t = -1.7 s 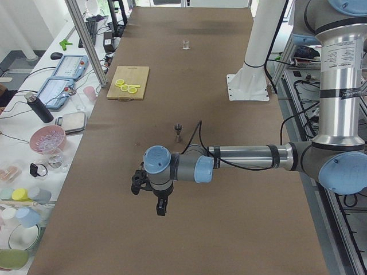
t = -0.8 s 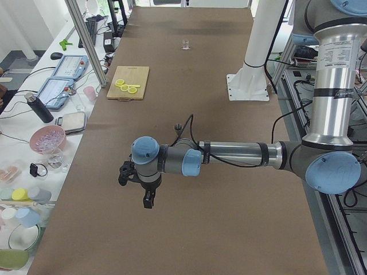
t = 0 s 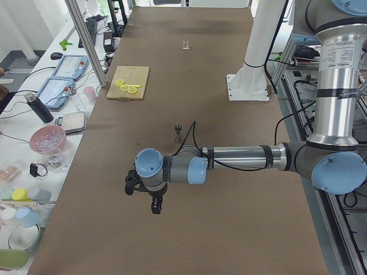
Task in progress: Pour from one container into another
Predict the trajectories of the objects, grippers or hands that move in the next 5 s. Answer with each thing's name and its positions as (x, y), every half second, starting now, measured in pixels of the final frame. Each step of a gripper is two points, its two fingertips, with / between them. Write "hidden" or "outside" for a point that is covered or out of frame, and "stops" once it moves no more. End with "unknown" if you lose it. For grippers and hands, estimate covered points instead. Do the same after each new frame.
robot's left gripper: (159, 209)/(162, 188) (155, 193)/(157, 173) (165, 163)/(164, 144) (175, 136)/(173, 119) (183, 125)/(181, 109) (193, 123)/(191, 108) (198, 127)/(198, 112) (190, 124)/(191, 110) (186, 128)/(186, 114) (185, 132)/(185, 118) (184, 136)/(184, 122)
robot's right gripper: (188, 8)/(189, 4) (187, 8)/(187, 3) (184, 8)/(183, 3) (184, 9)/(182, 6) (184, 10)/(182, 7) (183, 12)/(180, 9) (184, 15)/(180, 13) (186, 16)/(180, 14) (186, 17)/(180, 14) (188, 20)/(181, 17) (190, 23)/(183, 20)

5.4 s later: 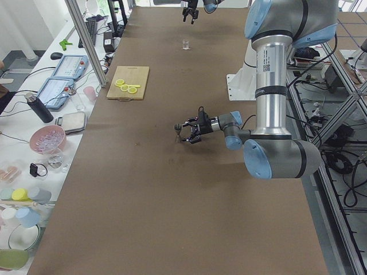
steel jigger: (178, 133) (178, 133) (178, 133) (176, 132) (172, 126) (164, 111) (157, 96) (155, 85) (158, 77) (160, 68) (165, 67)
robot's left gripper: (182, 140)/(181, 127) (179, 141)/(179, 128) (177, 139)/(176, 128) (174, 138)/(174, 132) (170, 135)/(170, 132) (162, 129)/(163, 126) (153, 104)/(154, 102) (148, 81)/(150, 79) (151, 67)/(153, 66) (157, 65)/(160, 64) (163, 69)/(165, 68)
robot's right gripper: (192, 26)/(185, 24) (192, 33)/(185, 30) (190, 39)/(184, 35) (189, 42)/(183, 39) (190, 45)/(184, 40) (189, 46)/(183, 42) (188, 47)/(182, 43) (187, 48)/(181, 43) (188, 49)/(181, 44) stops

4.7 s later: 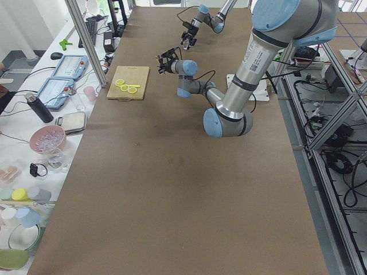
steel jigger: (161, 64) (168, 68) (176, 72) (174, 68) (172, 64) (170, 65) (169, 65) (167, 66) (166, 66) (165, 65) (168, 61)
robot's left gripper: (159, 67)/(161, 66) (169, 72)/(172, 70) (175, 76)/(178, 75) (171, 68)/(174, 67) (169, 67)/(171, 66) (168, 67)/(170, 66) (166, 67)/(168, 66) (164, 67)/(166, 66) (162, 68)/(164, 67) (162, 67)/(164, 66) (163, 62)/(166, 62)

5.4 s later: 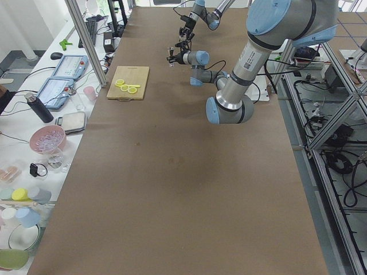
small clear glass cup: (182, 39) (180, 39) (179, 38) (177, 38) (176, 35) (176, 31) (175, 30) (173, 31) (170, 33) stops
robot's right gripper: (184, 45)/(180, 43) (185, 46)/(180, 44) (185, 46)/(180, 44) (180, 45)/(174, 44) (178, 40)/(172, 38) (179, 36)/(173, 35) (178, 35)/(172, 34) (175, 37)/(169, 36) (173, 39)/(167, 38) stops

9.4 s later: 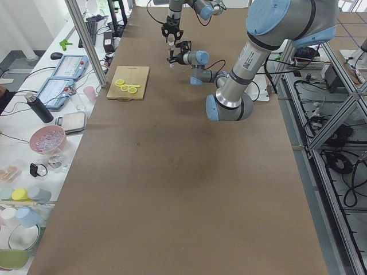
steel jigger: (171, 57) (171, 58) (170, 58) (165, 59) (155, 60) (145, 62) (145, 65) (147, 69) (146, 72) (145, 75) (147, 84)
small clear glass cup: (171, 40) (171, 38) (171, 35) (171, 33) (172, 32) (172, 31) (173, 32) (174, 33) (176, 36) (177, 38) (178, 39)
robot's left gripper: (168, 60)/(170, 59) (168, 60)/(170, 59) (167, 60)/(169, 59) (163, 61)/(165, 61) (150, 63)/(152, 62) (137, 61)/(140, 60) (141, 68)/(143, 68) (144, 70)/(147, 69) (146, 71)/(148, 70) (142, 77)/(144, 76) (146, 89)/(148, 87)
robot's right gripper: (174, 46)/(168, 44) (176, 45)/(170, 43) (175, 42)/(168, 40) (174, 39)/(167, 37) (174, 37)/(167, 35) (175, 36)/(169, 35) (175, 37)/(169, 35) (177, 39)/(171, 38) (179, 42)/(173, 41) (180, 43)/(174, 42) (181, 45)/(176, 43)

